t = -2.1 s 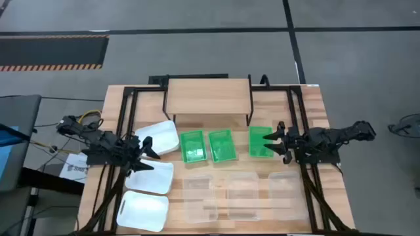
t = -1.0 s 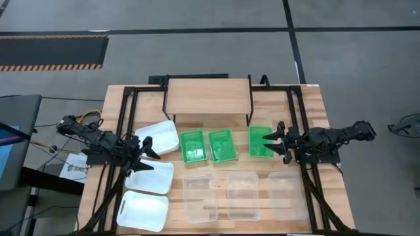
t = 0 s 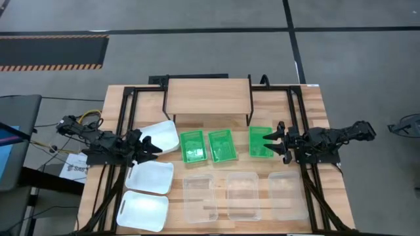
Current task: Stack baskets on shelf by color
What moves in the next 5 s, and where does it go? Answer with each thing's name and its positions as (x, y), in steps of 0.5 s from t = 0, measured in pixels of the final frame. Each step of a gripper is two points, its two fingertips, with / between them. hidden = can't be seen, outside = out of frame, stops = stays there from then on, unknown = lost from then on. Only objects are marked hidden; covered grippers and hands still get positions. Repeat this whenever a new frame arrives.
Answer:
robot's left gripper: (162, 152)/(158, 158) (162, 136)/(161, 141) (142, 118)/(132, 120) (145, 116)/(137, 120) (153, 138)/(156, 139) (159, 112)/(160, 113) (153, 94)/(154, 97) (182, 105)/(179, 112) (177, 83)/(181, 93) (173, 78)/(176, 89) (186, 89)/(192, 99)
robot's right gripper: (264, 145)/(263, 138) (264, 145)/(263, 138) (268, 139)/(265, 134) (271, 132)/(266, 132) (297, 109)/(289, 107) (274, 114)/(274, 110) (262, 127)/(267, 124) (250, 115)/(252, 111) (245, 109)/(246, 104) (246, 116)/(246, 109) (235, 111)/(236, 103)

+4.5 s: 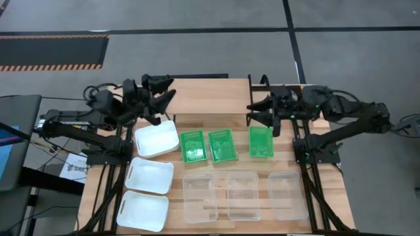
green plastic basket: (194, 146) (194, 146) (194, 146) (194, 146) (194, 146) (194, 146) (194, 146) (194, 146) (194, 146) (202, 142) (212, 119)
robot's left gripper: (173, 78)/(176, 89) (186, 89)/(192, 99) (193, 106)/(199, 114) (201, 119)/(204, 127) (203, 141)/(207, 148) (194, 152)/(196, 161) (193, 155)/(195, 165) (193, 151)/(194, 162) (190, 155)/(190, 163) (198, 156)/(198, 156) (211, 138)/(211, 138)
robot's right gripper: (246, 116)/(246, 109) (235, 111)/(236, 103) (233, 124)/(237, 119) (229, 137)/(232, 130) (237, 146)/(242, 140) (240, 157)/(245, 151) (236, 169)/(240, 162) (236, 172)/(241, 166) (237, 174)/(241, 167) (239, 173)/(243, 166) (252, 167)/(254, 161)

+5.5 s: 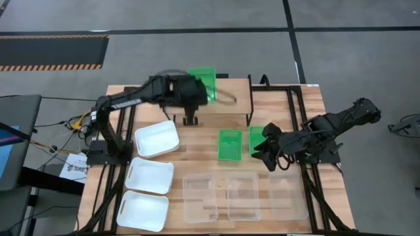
green plastic basket: (202, 85) (188, 90) (179, 89) (177, 91) stops
clear plastic basket: (200, 198) (200, 198) (200, 198) (200, 198) (200, 198) (200, 198) (200, 198) (201, 196) (203, 193) stops
robot's left gripper: (198, 101)/(198, 101) (184, 104)/(184, 104) (177, 106)/(177, 106) (175, 102)/(175, 109) (186, 102)/(186, 113) (216, 139)/(214, 152) (224, 154)/(221, 165) (230, 158)/(226, 168) (226, 156)/(225, 160) (229, 157)/(229, 157) (230, 161)/(230, 161)
robot's right gripper: (251, 157)/(254, 150) (249, 153)/(252, 147) (247, 150)/(251, 143) (247, 150)/(251, 144) (249, 152)/(252, 146) (253, 163)/(256, 156) (256, 173)/(259, 167) stops

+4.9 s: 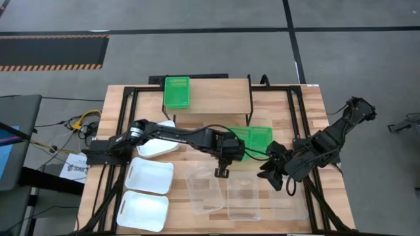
green plastic basket: (237, 144) (224, 151) (195, 110) (178, 81) stops
robot's left gripper: (231, 160)/(231, 160) (215, 167)/(215, 167) (189, 129)/(189, 129) (177, 100)/(177, 100) (175, 95)/(175, 95) stops
robot's right gripper: (258, 176)/(260, 169) (257, 175)/(260, 168) (256, 172)/(259, 165) (253, 166)/(256, 159) stops

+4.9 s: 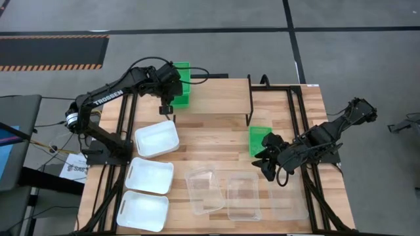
green plastic basket: (177, 79) (177, 79) (176, 78) (175, 78) (176, 80) (176, 84) (177, 85) (177, 87) (177, 90) stops
robot's left gripper: (175, 95)/(175, 95) (175, 95)/(175, 95) (173, 95)/(173, 95) (173, 96)/(173, 96) (173, 97)/(173, 97) (174, 99)/(174, 99) (173, 100)/(173, 100) (173, 101)/(173, 102) (172, 95)/(173, 102) (167, 120)/(167, 127) (156, 142)/(155, 149)

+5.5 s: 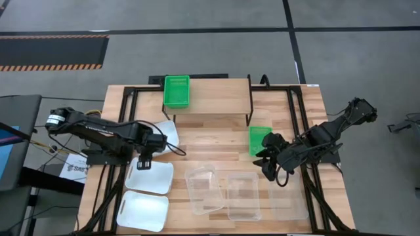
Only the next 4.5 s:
white plastic basket: (157, 139) (157, 138) (173, 138) (181, 136) (177, 138) (173, 141) stops
white plastic basket: (150, 176) (153, 170) (169, 168) (179, 168) (185, 168) stops
clear plastic basket: (204, 190) (204, 190) (210, 190) (217, 189) stops
robot's left gripper: (150, 153)/(150, 159) (150, 156)/(150, 158) (166, 155)/(166, 155) (179, 153)/(179, 153) (175, 161)/(175, 161) (175, 159)/(178, 162) (186, 150)/(190, 157) (187, 149)/(190, 157) (160, 155)/(158, 165) (162, 157)/(159, 166)
robot's right gripper: (253, 164)/(256, 156) (252, 161)/(255, 154) (252, 161)/(255, 154) (252, 161)/(255, 154) (251, 160)/(254, 154) (251, 161)/(254, 154) (265, 148)/(272, 143) (256, 147)/(264, 143) (258, 150)/(265, 145) (258, 151)/(265, 146)

